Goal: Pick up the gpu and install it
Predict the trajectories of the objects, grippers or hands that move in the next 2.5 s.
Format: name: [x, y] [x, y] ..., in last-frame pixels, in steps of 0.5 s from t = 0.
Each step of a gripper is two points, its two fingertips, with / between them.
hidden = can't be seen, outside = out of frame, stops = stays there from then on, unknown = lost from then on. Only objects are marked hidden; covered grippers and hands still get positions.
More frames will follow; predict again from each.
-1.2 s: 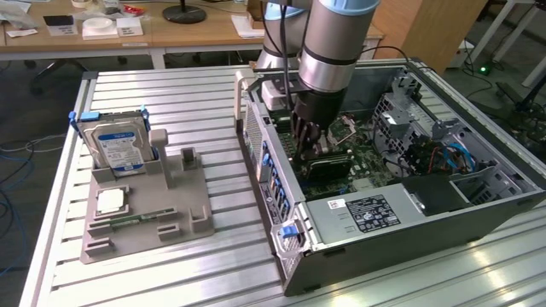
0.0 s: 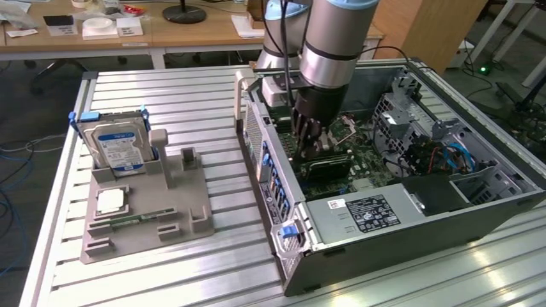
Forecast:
gripper: [300, 163]/[300, 163] [301, 161]/[301, 161] [307, 160]/[308, 160] [314, 159]/[314, 159] [321, 158]/[321, 159] [323, 158]/[323, 158]

